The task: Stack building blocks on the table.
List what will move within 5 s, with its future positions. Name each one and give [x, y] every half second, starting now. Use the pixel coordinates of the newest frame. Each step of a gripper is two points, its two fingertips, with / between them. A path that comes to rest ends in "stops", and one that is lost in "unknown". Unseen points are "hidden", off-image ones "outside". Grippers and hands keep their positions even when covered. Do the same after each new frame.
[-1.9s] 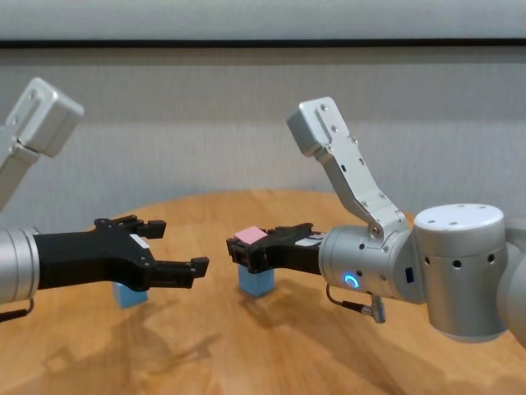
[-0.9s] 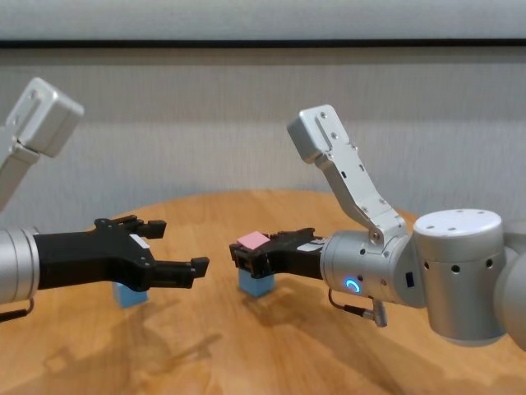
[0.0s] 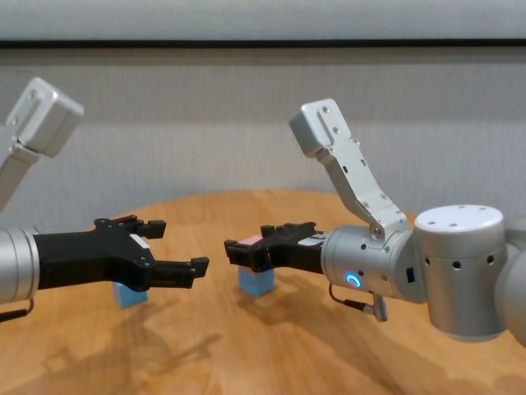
robot's left gripper: [165, 219]/[205, 253] [165, 219]/[205, 253] [164, 219]/[204, 253] [141, 227]/[181, 262] [121, 231]/[158, 265] [111, 237]/[145, 269] [114, 251]/[147, 283] [124, 262]/[158, 293] [124, 265]/[157, 295] [130, 266]/[160, 293] [137, 270]/[158, 288]
robot's right gripper: [229, 240]/[261, 228] [265, 203]/[311, 186] [300, 190]/[351, 171] stops

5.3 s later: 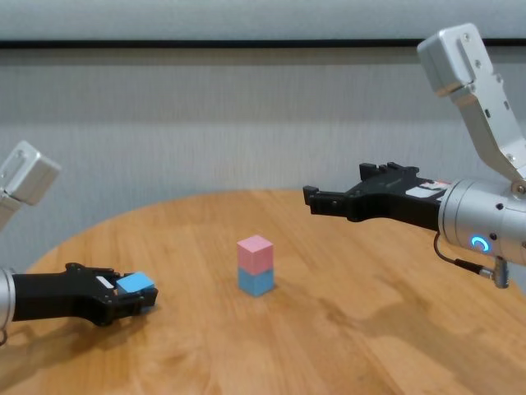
blue cube: [136, 293] [154, 274] [194, 246] [226, 228] [240, 224] [254, 219] [257, 219] [259, 225] [255, 228] stops
robot's left gripper: [140, 270]/[156, 283] [159, 253]/[172, 265] [200, 221]/[215, 235] [235, 205]/[249, 219] [247, 196]/[262, 210] [255, 197]/[270, 210] [260, 199]/[275, 212] [259, 205]/[274, 218] [256, 208]/[271, 220] [256, 204]/[275, 220] [248, 188]/[278, 212]

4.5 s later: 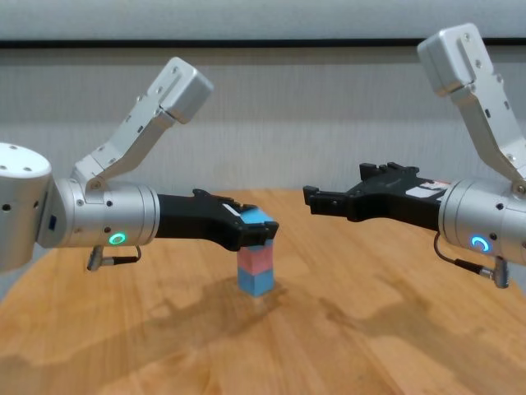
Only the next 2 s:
robot's left gripper: [256, 204]/[275, 220] [248, 188]/[278, 212] [211, 157]/[250, 185] [167, 150]/[207, 178] [160, 152]/[200, 181]

